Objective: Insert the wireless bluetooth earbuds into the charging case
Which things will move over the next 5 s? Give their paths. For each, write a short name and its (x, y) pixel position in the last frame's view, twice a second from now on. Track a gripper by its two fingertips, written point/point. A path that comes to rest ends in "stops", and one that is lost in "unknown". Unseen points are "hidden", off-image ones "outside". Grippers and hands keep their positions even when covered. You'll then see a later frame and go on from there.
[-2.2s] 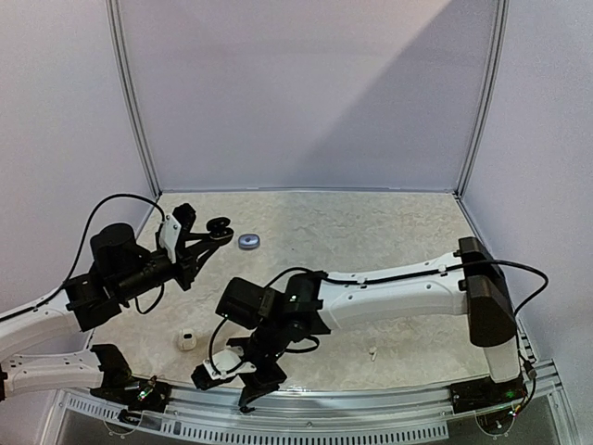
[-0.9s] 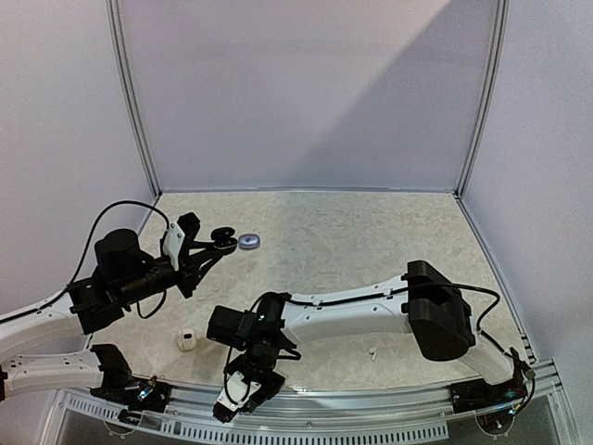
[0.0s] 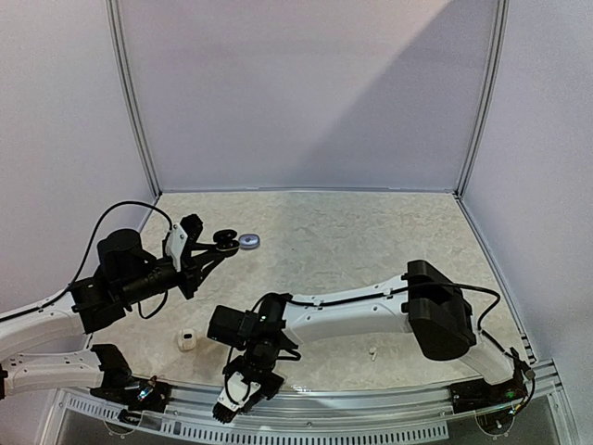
black earbud: hidden (241, 408) (241, 408) (241, 408) (241, 408) hidden hidden hidden hidden (342, 329) (340, 327)
robot's right gripper: (246, 412)/(239, 408) (237, 388)/(234, 385) (233, 402)/(222, 388) (231, 409)/(220, 394) (240, 414)/(229, 400) (236, 411)/(231, 405) (232, 408)/(229, 401) (231, 326)/(233, 320) (300, 310)/(305, 307) (338, 331)/(343, 329) (336, 325)/(353, 323)

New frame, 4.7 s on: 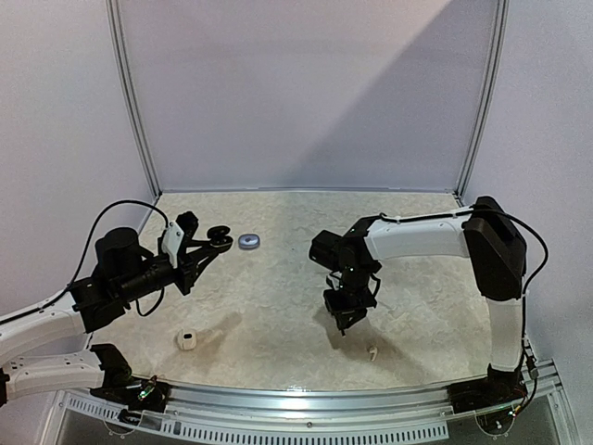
black charging case: (220, 239) (220, 240) (224, 245) (228, 249) (231, 253) (231, 253) (231, 253) (232, 251) (236, 244) hidden hidden
black earbud: (342, 329) (340, 327) (340, 327) (340, 327) (340, 327) (340, 327) (338, 324) (335, 318) hidden hidden hidden
robot's left gripper: (211, 245)/(216, 251) (210, 244)/(216, 250) (215, 250)/(220, 256) (220, 255)/(224, 261) (222, 257)/(226, 264) (222, 257)/(226, 264) (222, 257)/(226, 264) (223, 256)/(228, 263) (227, 247)/(232, 254) (231, 232)/(234, 240) (232, 231)/(235, 239)
robot's right gripper: (340, 328)/(345, 327) (334, 320)/(353, 316) (342, 291)/(352, 284) (343, 318)/(342, 302) (343, 330)/(338, 317) (342, 327)/(338, 319) (341, 328)/(338, 321) (337, 315)/(335, 310) (282, 234)/(282, 227) (240, 210)/(241, 203) (237, 213)/(238, 205)

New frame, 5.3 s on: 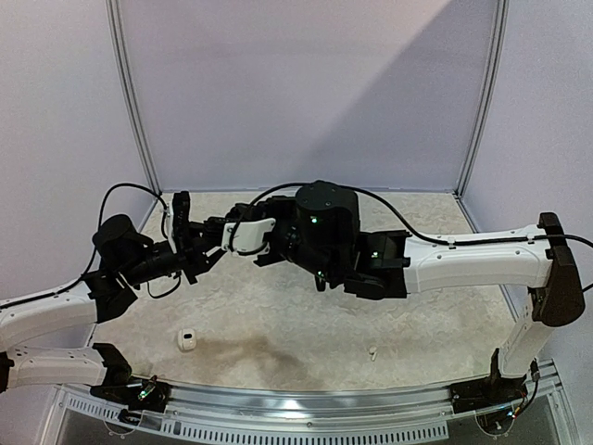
black charging case: hidden hidden (238, 224) (238, 224) (238, 224) (238, 223) (238, 223) (234, 222) (245, 218) (247, 208) (219, 195)
black earbud: hidden hidden hidden hidden hidden hidden (253, 324) (245, 331) stops
robot's left gripper: (232, 230)/(235, 237) (232, 230)/(235, 237) (233, 232)/(236, 238) (233, 233)/(236, 239) (231, 232)/(234, 237) (231, 231)/(235, 237) (232, 230)/(235, 236) (224, 229)/(228, 234) (240, 225)/(240, 230) (241, 217)/(240, 223) (207, 197)/(212, 201)
robot's right gripper: (237, 214)/(238, 207) (237, 220)/(237, 213) (235, 223)/(236, 216) (235, 228)/(236, 219) (235, 239)/(236, 226) (235, 239)/(235, 226) (234, 242)/(234, 228) (251, 190)/(269, 162) (273, 222)/(284, 202) (262, 230)/(270, 214) (240, 261)/(260, 255)

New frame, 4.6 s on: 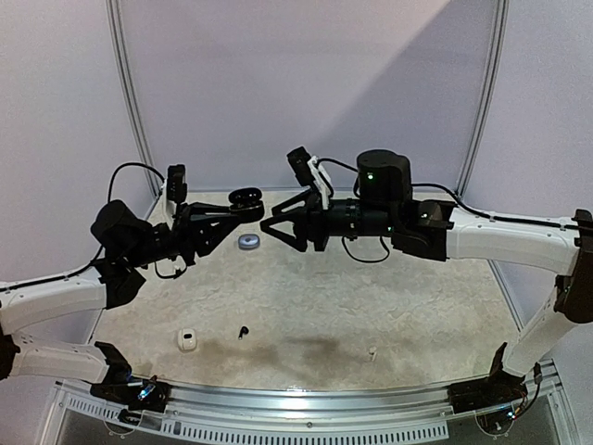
black charging case: (246, 205) (210, 192) (211, 199) (212, 201) (213, 202) (212, 202) (207, 225) (190, 230) (190, 228) (196, 217) (201, 197)
robot's left gripper: (238, 211)/(238, 216) (202, 200)/(208, 203) (203, 207)/(209, 211) (205, 208)/(210, 212) (205, 209)/(210, 213) (205, 210)/(210, 214) (200, 233)/(206, 237) (182, 238)/(188, 243) (182, 243)/(188, 248) (192, 228)/(199, 235) (197, 202)/(204, 208)
robot's right gripper: (262, 226)/(274, 212) (229, 285)/(250, 278) (233, 330)/(255, 317) (244, 335)/(260, 324) (254, 346)/(270, 327) (243, 328)/(249, 310) (245, 336)/(249, 321) (248, 336)/(251, 326) (249, 333)/(251, 327) (235, 240)/(241, 236) (200, 156)/(207, 156)

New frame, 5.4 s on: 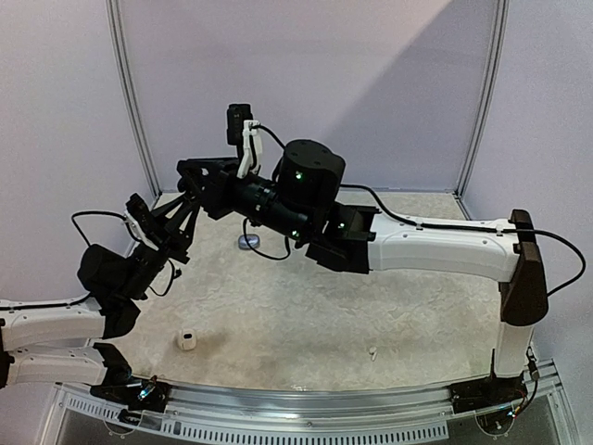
black charging case: (192, 187) (192, 187) (193, 188) (195, 188) (197, 189) (198, 190) (199, 191) (199, 191) (199, 191) (201, 193) (204, 195)
robot's left gripper: (191, 195)/(198, 200) (191, 195)/(198, 201) (192, 196)/(198, 202) (193, 198)/(199, 203) (195, 200)/(201, 205) (195, 201)/(202, 206) (196, 201)/(202, 206) (195, 201)/(202, 206) (196, 202)/(203, 207) (198, 204)/(205, 209) (201, 206)/(207, 212)
robot's right gripper: (182, 165)/(188, 164) (179, 178)/(185, 176) (182, 179)/(189, 178) (183, 185)/(189, 184) (188, 186)/(194, 185) (190, 188)/(196, 187) (191, 188)/(197, 187) (191, 189)/(199, 189) (192, 191)/(199, 189) (194, 194)/(200, 192) (195, 197)/(204, 195)

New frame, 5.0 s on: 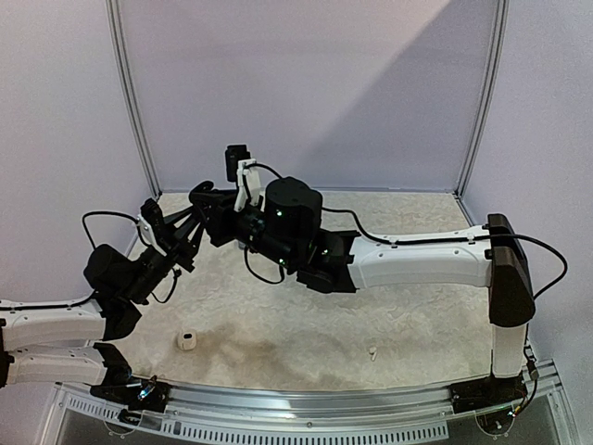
black charging case: (204, 196) (206, 197) (206, 198) (210, 201) (210, 203) (210, 200) (213, 199) (228, 185) (243, 175) (253, 170) (253, 170)
robot's left gripper: (201, 206)/(207, 212) (202, 208)/(208, 213) (203, 209)/(209, 215) (206, 212)/(211, 217) (208, 215)/(213, 220) (208, 212)/(213, 217) (208, 208)/(213, 213) (219, 195)/(221, 200) (239, 173)/(237, 179) (245, 177)/(243, 183) (246, 175)/(243, 182)
robot's right gripper: (195, 197)/(204, 195) (197, 196)/(205, 194) (198, 196)/(205, 194) (199, 198)/(208, 195) (200, 200)/(210, 197) (200, 197)/(216, 190) (200, 172)/(223, 161) (259, 203)/(280, 181) (266, 204)/(277, 184) (265, 182)/(271, 170) (259, 181)/(262, 174)

